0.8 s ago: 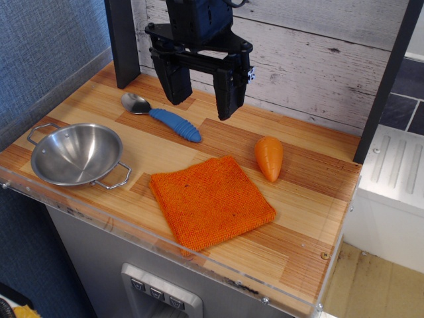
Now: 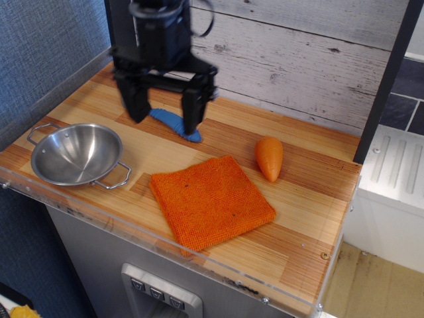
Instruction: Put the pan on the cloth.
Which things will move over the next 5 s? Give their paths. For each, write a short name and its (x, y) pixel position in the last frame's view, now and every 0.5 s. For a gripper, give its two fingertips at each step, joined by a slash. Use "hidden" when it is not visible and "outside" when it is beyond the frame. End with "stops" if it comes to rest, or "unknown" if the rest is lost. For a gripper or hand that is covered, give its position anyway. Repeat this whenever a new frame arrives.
small steel pan with two handles: (77, 155) (77, 155) (77, 155) (77, 155) (73, 156) (73, 152) (87, 132) (121, 120) (163, 135) (193, 151) (199, 167)
black robot gripper: (139, 120)/(190, 133) (105, 143)/(158, 152) (92, 151)/(143, 157) (90, 154)/(139, 159) (97, 159)/(127, 163) (106, 159)/(118, 162) (121, 142)/(132, 146) (155, 135)/(166, 143) (192, 157)/(203, 167) (216, 176)/(227, 188) (220, 191)/(231, 203)

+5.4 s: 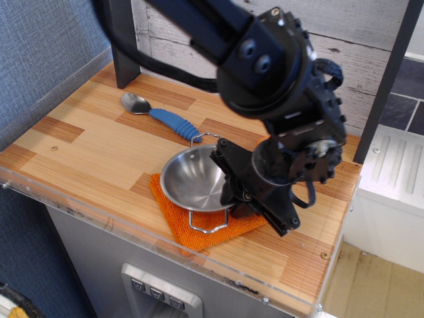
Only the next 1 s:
black robot gripper: (223, 202)/(234, 215) (217, 198)/(245, 229) (219, 191)/(256, 237)

